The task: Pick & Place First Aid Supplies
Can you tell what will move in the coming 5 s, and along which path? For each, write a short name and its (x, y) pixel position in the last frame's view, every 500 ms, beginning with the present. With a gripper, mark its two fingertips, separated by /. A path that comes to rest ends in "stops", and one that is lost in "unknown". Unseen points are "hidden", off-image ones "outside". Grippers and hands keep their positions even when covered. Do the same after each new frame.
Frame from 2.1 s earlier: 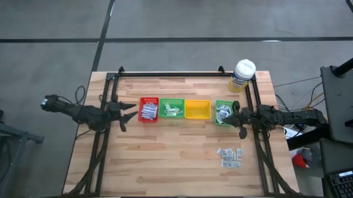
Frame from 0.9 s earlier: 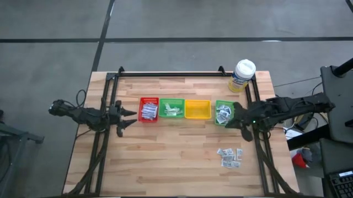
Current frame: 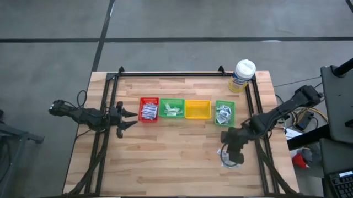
small white first aid packet: (227, 158) (227, 158) (227, 158) (227, 158) hidden hidden hidden hidden hidden (207, 152) (202, 131)
robot's right gripper: (227, 153)/(227, 153) (229, 157)/(229, 157) (231, 157)/(232, 156) (229, 158)/(229, 153) (229, 158)/(230, 153) (229, 160)/(229, 156) (228, 161)/(228, 157) (228, 159)/(228, 158) (228, 160)/(228, 160) (214, 159)/(214, 159) (203, 130)/(203, 130)

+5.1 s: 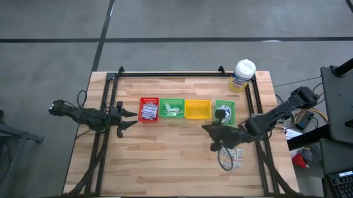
small white first aid packet: (201, 126) (196, 107) hidden hidden hidden hidden hidden (198, 113) stops
robot's right gripper: (202, 126)/(202, 126) (198, 108)/(198, 108) (198, 108)/(198, 108) (199, 109)/(199, 109) (200, 109)/(200, 109) (201, 111)/(201, 108) (205, 120)/(205, 118) (214, 142)/(214, 142) (223, 149)/(223, 149) (225, 151)/(225, 150) (225, 154)/(225, 149)

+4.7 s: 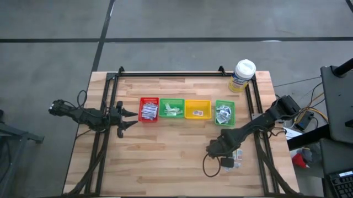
robot's right gripper: (225, 153)/(225, 150) (225, 153)/(225, 148) (223, 153)/(223, 149) (224, 151)/(224, 149) (223, 151)/(223, 150) (220, 152)/(220, 151) (223, 152)/(223, 150) (224, 153)/(224, 150) (223, 153)/(223, 150) (222, 152)/(222, 152) (209, 155)/(209, 155)

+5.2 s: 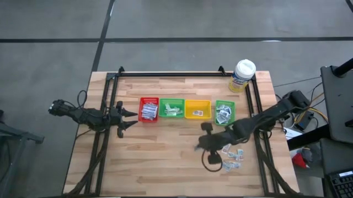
small white first aid packet: (198, 147) (197, 112) hidden hidden hidden hidden hidden hidden (198, 113) stops
robot's right gripper: (198, 148)/(198, 148) (199, 110)/(199, 110) (200, 101)/(200, 101) (199, 107)/(199, 107) (200, 110)/(200, 110) (199, 111)/(199, 111) (199, 112)/(199, 110) (206, 111)/(206, 108) (215, 129)/(216, 127) (228, 145)/(228, 142) (230, 147)/(229, 145)

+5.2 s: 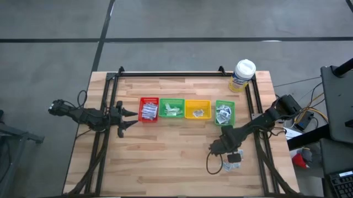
small white first aid packet: hidden hidden hidden hidden hidden hidden hidden hidden (191, 140) (194, 115) hidden
robot's right gripper: (230, 148)/(229, 145) (228, 149)/(227, 147) (229, 151)/(228, 148) (229, 152)/(227, 149) (227, 150)/(227, 149) (226, 150)/(226, 150) (225, 151)/(225, 151) (208, 159)/(208, 159) (191, 141)/(191, 141) (191, 114)/(191, 114) (197, 107)/(197, 107)

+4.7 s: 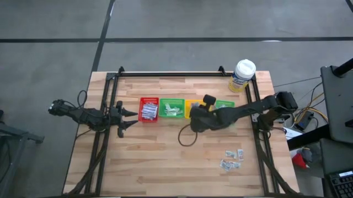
robot's right gripper: (195, 108)/(195, 108) (198, 108)/(198, 108) (198, 108)/(198, 108) (198, 112)/(198, 112) (198, 113)/(198, 112) (198, 114)/(198, 111) (198, 111)/(199, 109) (199, 109)/(199, 108) (200, 115)/(201, 113) (206, 122)/(206, 120) (214, 137)/(214, 135)

